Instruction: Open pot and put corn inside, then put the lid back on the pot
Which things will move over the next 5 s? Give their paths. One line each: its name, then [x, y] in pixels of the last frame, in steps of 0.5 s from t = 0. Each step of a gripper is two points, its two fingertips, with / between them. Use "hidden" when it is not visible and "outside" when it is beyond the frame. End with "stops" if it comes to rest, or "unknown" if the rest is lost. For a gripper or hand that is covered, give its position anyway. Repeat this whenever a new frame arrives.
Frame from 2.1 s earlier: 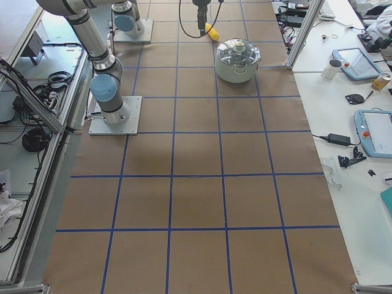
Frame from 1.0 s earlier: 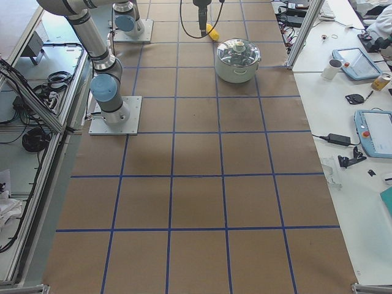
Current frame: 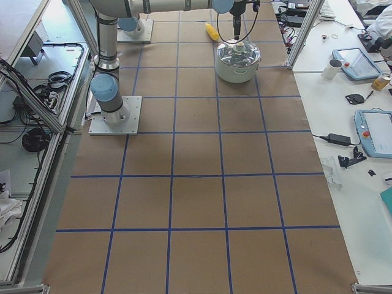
glass pot lid: [238, 51] [238, 51] [238, 51] [238, 51] [240, 49] [232, 44] [222, 39] [214, 36] stops
yellow corn cob: [212, 32] [212, 32] [212, 32] [212, 32] [211, 32] hidden hidden hidden hidden [240, 20] [242, 31]
robot's left gripper: [201, 6]/[215, 8] [207, 15]/[219, 15] [205, 24]/[216, 25] [207, 30]/[219, 29] [202, 38]/[213, 36] [202, 38]/[212, 37] [204, 37]/[208, 37] [214, 26]/[218, 25] [227, 20]/[231, 19] [235, 24]/[240, 23] [238, 35]/[243, 34]
robot's right gripper: [236, 30]/[236, 41] [238, 34]/[239, 44] [240, 43]/[241, 52] [240, 47]/[241, 54] [242, 45]/[242, 50] [240, 34]/[240, 39] [225, 29]/[225, 35] [217, 27]/[217, 33] stops

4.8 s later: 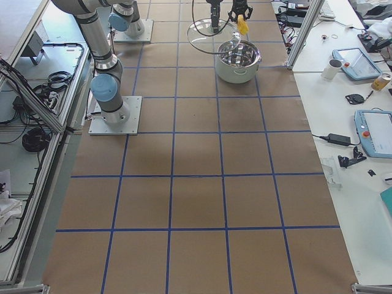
glass pot lid: [214, 36] [214, 36] [214, 36] [214, 36] [214, 36] [214, 36] [214, 36] [220, 38] [226, 40] [230, 43] [235, 47]
yellow corn cob: [243, 26] [242, 37] [241, 45] [240, 48] [239, 51] [238, 55] [238, 59] stops
robot's left gripper: [238, 30]/[242, 29] [239, 40]/[244, 39] [237, 48]/[243, 47] [237, 50]/[242, 49] [236, 53]/[241, 52] [235, 54]/[241, 54] [231, 50]/[246, 48] [232, 39]/[248, 35] [235, 16]/[250, 11] [230, 1]/outside outside
robot's right gripper: [217, 27]/[216, 34] [217, 27]/[216, 33] [217, 28]/[216, 34] [217, 28]/[217, 34] [217, 28]/[217, 34] [217, 28]/[217, 34] [217, 28]/[217, 34] [220, 30]/[219, 36] [229, 31]/[229, 37] [235, 34]/[235, 39] [239, 41]/[239, 46]

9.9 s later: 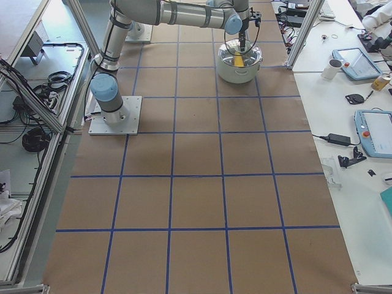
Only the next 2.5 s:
robot's right gripper: [242, 48]/[243, 53] [243, 37]/[244, 47] [235, 26]/[236, 38] [219, 23]/[219, 35] [217, 25]/[216, 36] [216, 25]/[216, 36]

